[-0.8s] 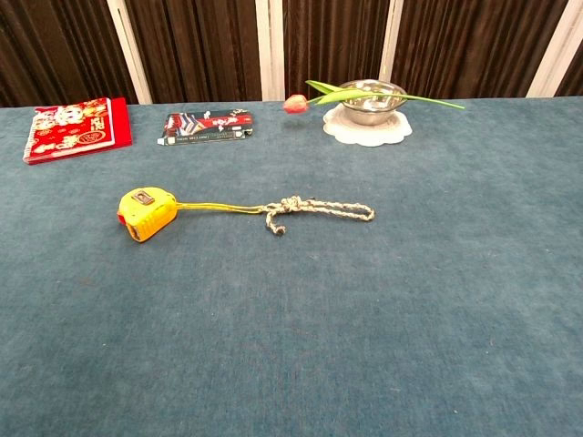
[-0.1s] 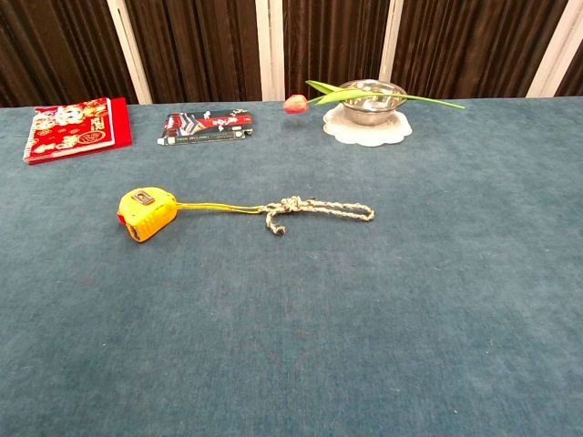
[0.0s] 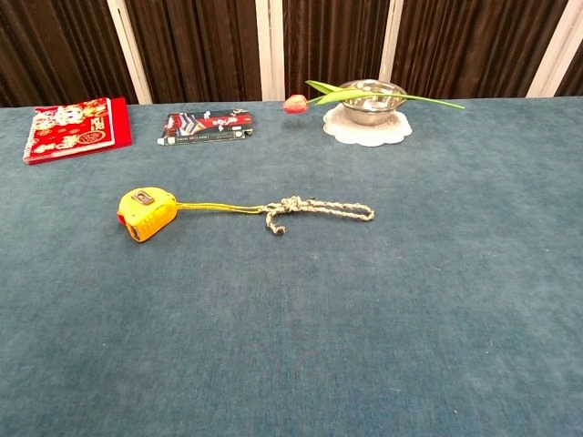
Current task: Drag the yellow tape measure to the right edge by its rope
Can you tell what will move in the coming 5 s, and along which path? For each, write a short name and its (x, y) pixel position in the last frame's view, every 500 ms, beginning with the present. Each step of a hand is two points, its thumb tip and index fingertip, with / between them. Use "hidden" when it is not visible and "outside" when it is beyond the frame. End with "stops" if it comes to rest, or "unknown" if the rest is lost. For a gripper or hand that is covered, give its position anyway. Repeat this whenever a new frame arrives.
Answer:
yellow tape measure: (148, 213) (148, 213) (148, 213) (148, 213) (148, 213) (148, 213) (148, 213) (148, 213) (148, 213) (182, 213) (276, 212)
knotted braided rope: (313, 210) (313, 210) (313, 210) (313, 210) (313, 210) (313, 210) (313, 210) (314, 209) (315, 207) (347, 186) (439, 160)
white robot hand with black fingers: outside outside (439, 178)/(424, 145) (394, 200)/(388, 177) (368, 214)/(367, 197) (360, 221)/(361, 207) (356, 220)/(358, 211) (355, 218)/(360, 212) (359, 210)/(363, 204) (404, 176)/(407, 172) (501, 138)/(506, 133)

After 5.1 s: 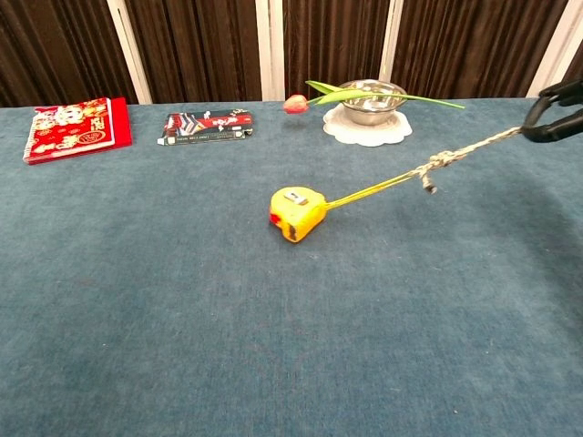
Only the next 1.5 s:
yellow tape measure: (298, 212) (419, 206) (515, 202) (550, 200)

